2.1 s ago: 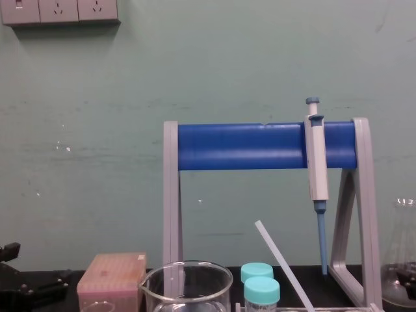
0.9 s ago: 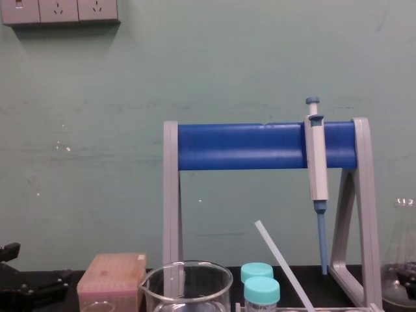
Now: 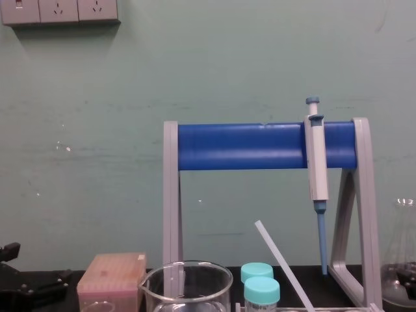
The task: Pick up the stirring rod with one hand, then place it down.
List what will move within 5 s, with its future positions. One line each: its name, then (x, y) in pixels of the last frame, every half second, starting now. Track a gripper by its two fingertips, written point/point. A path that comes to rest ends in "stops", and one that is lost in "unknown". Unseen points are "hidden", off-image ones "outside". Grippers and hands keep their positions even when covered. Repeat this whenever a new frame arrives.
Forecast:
white stirring rod: (309, 307) (309, 307) (309, 307) (309, 307) (309, 307) (309, 307) (309, 307) (309, 307) (309, 291) (309, 265) (320, 202)
right black gripper: (399, 276)/(415, 268) (397, 265)/(415, 261) (331, 199)/(362, 192) (266, 200)/(300, 185) (245, 245)/(278, 225) (245, 255)/(272, 238) (249, 253)/(268, 240) (253, 252)/(264, 243) (260, 231)/(268, 225) (270, 197)/(276, 192) (289, 133)/(294, 129)

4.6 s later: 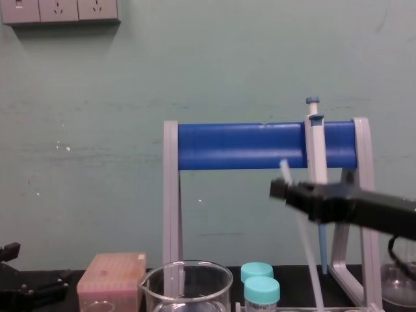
white stirring rod: (309, 259) (322, 188) (332, 130) (333, 132) (334, 134) (334, 137) (334, 140) (334, 150) (334, 173) (333, 196) (328, 228)
right black gripper: (272, 190)/(278, 186) (293, 119)/(298, 115) (309, 63)/(313, 59) (309, 65)/(314, 61) (309, 66)/(314, 62) (309, 68)/(313, 65) (308, 71)/(313, 67) (308, 81)/(313, 77) (308, 104)/(313, 99) (308, 127)/(313, 121) (300, 159)/(305, 153)

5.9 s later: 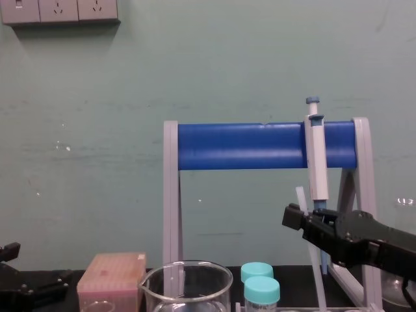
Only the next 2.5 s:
white stirring rod: (318, 287) (318, 291) (314, 299) (309, 308) stops
right black gripper: (285, 218)/(291, 211) (284, 223)/(289, 216) (279, 227)/(290, 216) (271, 229)/(292, 212) (330, 184)/(369, 174) (403, 253)/(415, 250)

